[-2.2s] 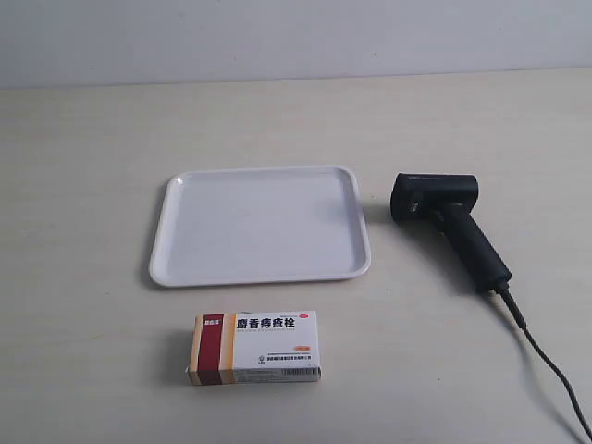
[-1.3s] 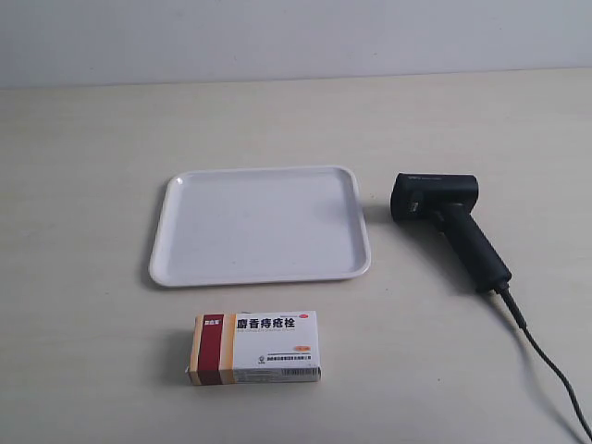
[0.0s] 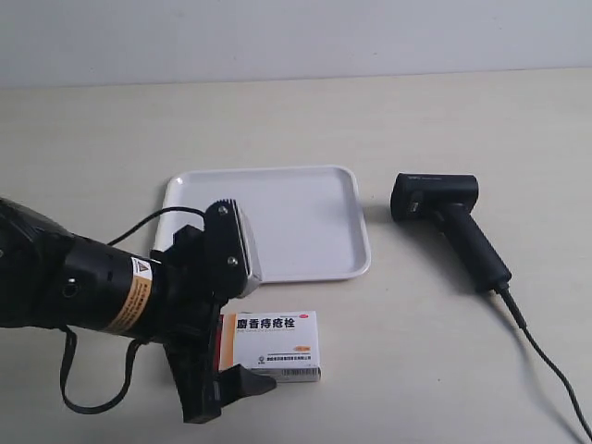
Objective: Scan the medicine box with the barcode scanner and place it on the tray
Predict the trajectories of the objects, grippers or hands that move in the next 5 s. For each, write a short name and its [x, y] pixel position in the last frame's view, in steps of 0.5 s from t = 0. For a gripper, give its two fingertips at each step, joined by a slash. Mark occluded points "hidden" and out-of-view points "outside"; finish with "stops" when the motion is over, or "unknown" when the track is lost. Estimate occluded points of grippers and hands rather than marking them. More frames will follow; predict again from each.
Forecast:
white and red medicine box: [254, 348] [255, 275] [236, 252] [218, 229] [205, 210] [216, 204] [228, 197] [243, 218] stops
black barcode scanner: [450, 226] [450, 226] [452, 226] [454, 226] [456, 224] [456, 217] [455, 210] [452, 216] stops
robot's left gripper: [256, 285]/[274, 385] [266, 264]/[276, 321] [214, 185]/[221, 239] [210, 191]/[217, 244] [217, 189]/[223, 240] [220, 187]/[227, 235] [230, 180]/[241, 223] [249, 204]/[261, 241] [242, 193]/[266, 252] [218, 109]/[220, 113] [120, 197]/[122, 199]
robot's right gripper: outside outside outside [437, 212]/[503, 212] [434, 217]/[480, 210] [427, 212]/[471, 194] [433, 204]/[477, 191] [426, 216]/[468, 207] [416, 210]/[481, 197] [541, 50]/[545, 49] outside

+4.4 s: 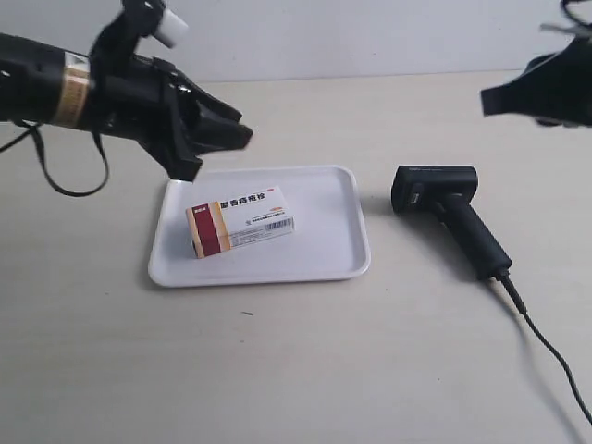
robot's left gripper: [238, 121]/[250, 139] [131, 161]/[133, 162] [113, 283]/[114, 286] outside outside outside outside stops
robot's right gripper: [507, 90]/[528, 86] outside outside outside outside outside outside outside outside outside outside

